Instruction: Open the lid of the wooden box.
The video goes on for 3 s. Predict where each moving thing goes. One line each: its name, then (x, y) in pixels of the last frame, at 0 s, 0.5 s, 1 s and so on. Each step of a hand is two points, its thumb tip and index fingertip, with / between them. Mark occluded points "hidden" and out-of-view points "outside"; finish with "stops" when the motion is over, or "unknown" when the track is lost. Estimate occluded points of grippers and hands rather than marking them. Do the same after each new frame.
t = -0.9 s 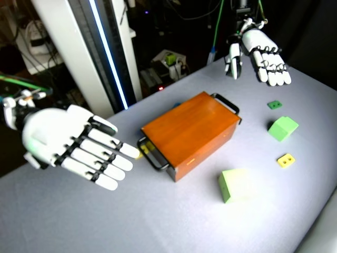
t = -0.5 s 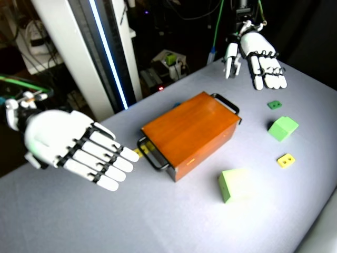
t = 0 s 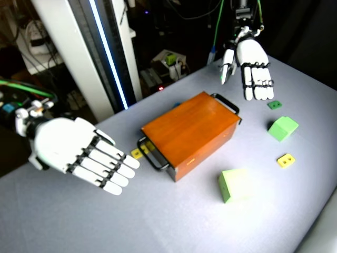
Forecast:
wooden box with hinged lid: (191, 134) (191, 134) (191, 134) (193, 130) (201, 131) (209, 157) (209, 157)
left robot hand: (114, 144)/(138, 165) (120, 147)/(144, 166) (126, 145)/(150, 166) (128, 139)/(154, 156) (131, 131)/(157, 147) (131, 141)/(156, 160) (128, 138)/(153, 151)
right robot hand: (223, 83)/(249, 100) (216, 86)/(239, 105) (210, 88)/(230, 110) (208, 82)/(230, 102) (212, 79)/(235, 92) (225, 86)/(253, 99) (233, 83)/(271, 85)

